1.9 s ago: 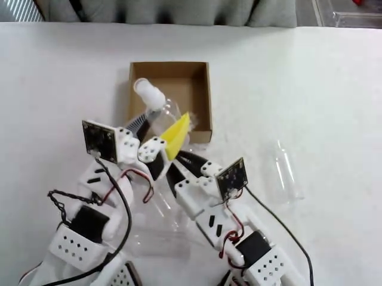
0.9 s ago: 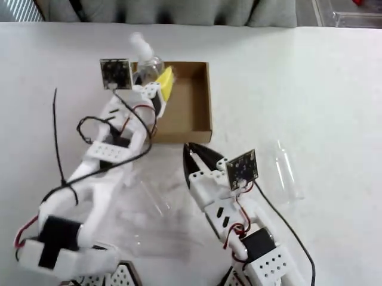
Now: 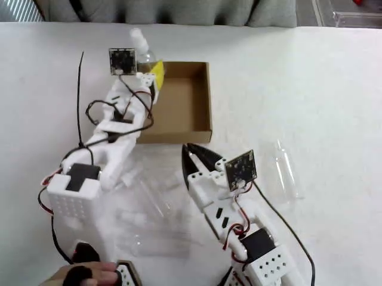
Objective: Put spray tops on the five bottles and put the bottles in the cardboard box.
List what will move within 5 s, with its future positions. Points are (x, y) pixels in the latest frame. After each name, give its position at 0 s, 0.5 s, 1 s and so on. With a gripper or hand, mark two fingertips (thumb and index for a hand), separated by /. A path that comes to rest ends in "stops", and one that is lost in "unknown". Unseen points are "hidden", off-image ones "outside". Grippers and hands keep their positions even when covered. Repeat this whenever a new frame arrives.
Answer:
clear bottle with spray top: (146, 63) (145, 65) (144, 67) (143, 66) (142, 66) (143, 67) (146, 70) (146, 72) stops
left gripper: (137, 61)/(162, 60) (136, 62)/(161, 60) (135, 63)/(160, 61) (133, 63)/(158, 61) (133, 63)/(158, 61) (133, 63)/(161, 61) (133, 63)/(166, 62) (131, 66)/(167, 67) (128, 73)/(166, 73) (115, 86)/(157, 86) (105, 137)/(150, 137)
human hand: (97, 282)/(118, 276) (96, 276)/(116, 270) (95, 270)/(115, 264) (95, 274)/(112, 269) (95, 275)/(109, 270) (95, 276)/(109, 271) (95, 278)/(110, 273) outside outside outside outside

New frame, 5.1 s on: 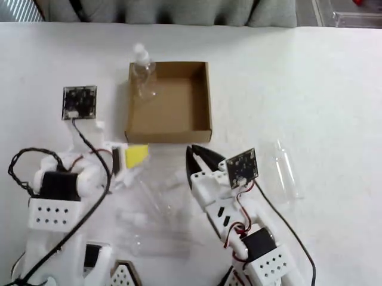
clear plastic bottle: (150, 200) (149, 200) (147, 201) (132, 200) (110, 181) (86, 177) (75, 173) (63, 169) stops
white spray top: (127, 179) hidden hidden hidden hidden (112, 163) stops
clear plastic bottle: (156, 245) (156, 246) (155, 250) (155, 266) (163, 242) stops
white spray top: (136, 219) (136, 220) (135, 224) (124, 238) (120, 224) stops
left gripper: (103, 150)/(149, 150) (122, 188)/(164, 195) (130, 188)/(171, 197) (131, 185)/(162, 191) (102, 157)/(134, 159) (67, 159)/(100, 152) (48, 155)/(83, 143) (29, 151)/(66, 134) (34, 156)/(64, 156) (43, 162)/(65, 182) (57, 155)/(80, 179)

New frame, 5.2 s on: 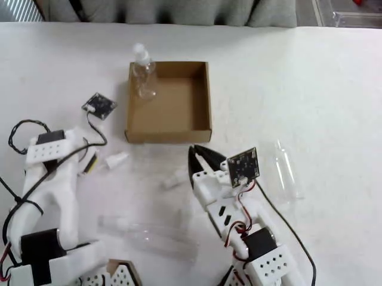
clear plastic bottle: (61, 169) (61, 169) (61, 168) (61, 167) (63, 163) (64, 159) (61, 155) (64, 150) (45, 151) (22, 158) (9, 166)
left gripper: (63, 150)/(87, 173) (58, 143)/(78, 162) (58, 143)/(72, 166) (58, 143)/(66, 169) (64, 144)/(70, 175) (65, 145)/(79, 176) (60, 145)/(85, 166) (54, 140)/(83, 140) (26, 142)/(50, 129) (6, 151)/(21, 137) (1, 160)/(6, 146)
right gripper: (190, 146)/(195, 145) (190, 146)/(195, 145) (190, 146)/(195, 145) (190, 146)/(195, 145) (188, 147)/(193, 145) (187, 148)/(192, 146) (187, 148)/(192, 147) (178, 160)/(183, 158) (159, 180)/(164, 177) (139, 185)/(144, 176) (118, 179)/(124, 161)

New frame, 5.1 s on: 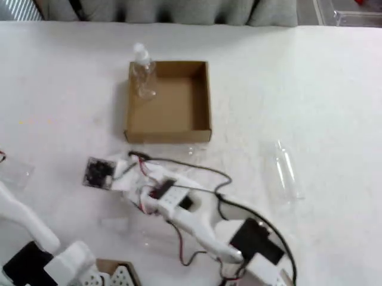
clear plastic bottle: (6, 168) (9, 165) (12, 162) (34, 157) (67, 152) (70, 151) (76, 150) (75, 147) stops
left gripper: (0, 162)/(2, 148) (0, 158)/(6, 143) (0, 153)/(10, 138) (20, 148)/(38, 137) (53, 144)/(82, 138) (57, 144)/(86, 139) (63, 142)/(93, 138) (62, 139)/(92, 135) stops
right gripper: (114, 178)/(120, 159) (116, 173)/(122, 158) (118, 169)/(123, 158) (194, 177)/(200, 170) (318, 194)/(327, 190) (350, 198)/(358, 203) (351, 197)/(359, 201) (356, 224)/(362, 231) (356, 228)/(362, 235) (358, 228)/(364, 235) (361, 229)/(367, 236)

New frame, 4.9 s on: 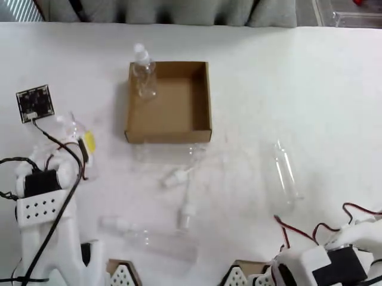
clear plastic bottle: (75, 147) (75, 147) (77, 147) (77, 147) (77, 147) (91, 133) (116, 119) (145, 137) (158, 144) (165, 147) (165, 147)
white spray top: hidden hidden hidden hidden hidden hidden hidden hidden hidden (189, 74) (185, 88)
left gripper: (62, 138)/(92, 134) (62, 138)/(92, 134) (64, 138)/(94, 136) (64, 138)/(94, 136) (64, 138)/(94, 136) (78, 124)/(111, 124) (103, 110)/(137, 114) (136, 121)/(169, 132) (150, 126)/(182, 139) (157, 129)/(189, 142) (157, 130)/(189, 144)
right gripper: (360, 229)/(366, 236) (362, 229)/(369, 234) (350, 234)/(354, 224) (342, 234)/(346, 224) (342, 232)/(348, 223) (346, 214)/(355, 210) (351, 189)/(362, 189) (335, 144)/(347, 145) (252, 101)/(269, 97) (172, 72)/(194, 60) (167, 87)/(191, 70)

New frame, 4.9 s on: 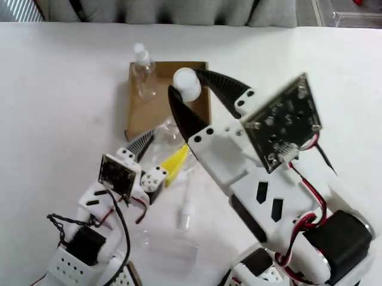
clear plastic bottle: (165, 147) (165, 148) (163, 145) (160, 143) stops
white spray top: (188, 87) (175, 93) (169, 100) (162, 107) (159, 105) (158, 98) (157, 92) (164, 101) (166, 105) (166, 106) (165, 108)
left gripper: (157, 129)/(189, 144) (157, 131)/(188, 147) (153, 128)/(185, 140) (149, 124)/(183, 134) (147, 122)/(181, 131) stops
right gripper: (169, 86)/(193, 69) (157, 91)/(181, 76) (151, 99)/(174, 83) (144, 107)/(167, 90) (141, 105)/(164, 88) (141, 98)/(163, 82) (140, 92)/(161, 77) (140, 89)/(161, 72) (147, 80)/(164, 67) (155, 69)/(167, 62) (161, 60)/(169, 57)

